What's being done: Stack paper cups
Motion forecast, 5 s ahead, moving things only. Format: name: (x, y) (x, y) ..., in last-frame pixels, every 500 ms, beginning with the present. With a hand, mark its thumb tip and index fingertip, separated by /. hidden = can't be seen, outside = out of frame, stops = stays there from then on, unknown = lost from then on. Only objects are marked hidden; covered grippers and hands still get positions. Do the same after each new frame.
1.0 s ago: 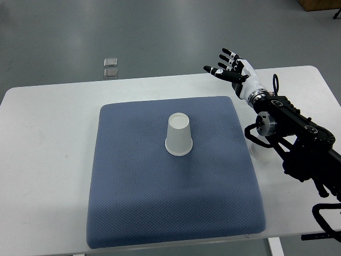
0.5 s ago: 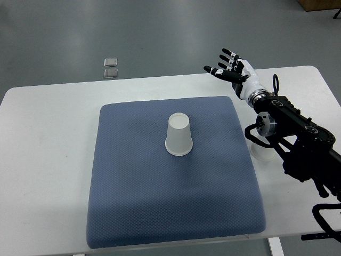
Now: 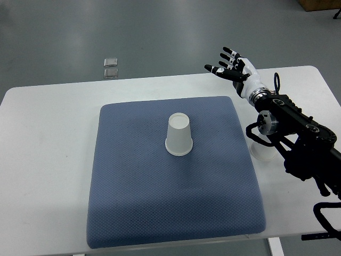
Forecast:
white paper cup: (266, 142) (266, 142) (266, 142) (266, 142) (266, 142) (266, 142) (266, 142) (266, 142) (267, 142) (267, 141) (261, 105)
five-fingered robot hand: (205, 67)/(223, 48) (210, 65)/(229, 46) (233, 64)/(249, 39) (256, 93)/(255, 58) (273, 124)/(256, 87) (278, 138)/(257, 106) (279, 144)/(258, 116) (277, 146)/(258, 122) (276, 143)/(259, 123) (276, 142)/(261, 125) (270, 105)/(256, 88)

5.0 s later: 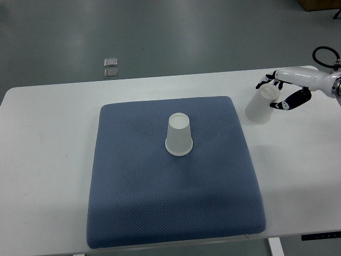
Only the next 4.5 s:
white paper cup: (261, 105) (222, 63) (172, 86) (174, 106) (177, 109) (180, 111) (179, 129) (179, 132) stops
five-fingered robot hand: (270, 105)/(256, 88) (233, 62)/(214, 45) (183, 83)/(158, 69) (183, 101)/(159, 90) (185, 106)/(163, 94) (188, 107)/(165, 95) (196, 112)/(160, 87) (208, 99)/(188, 73) (220, 82)/(224, 57) (227, 72)/(245, 47)

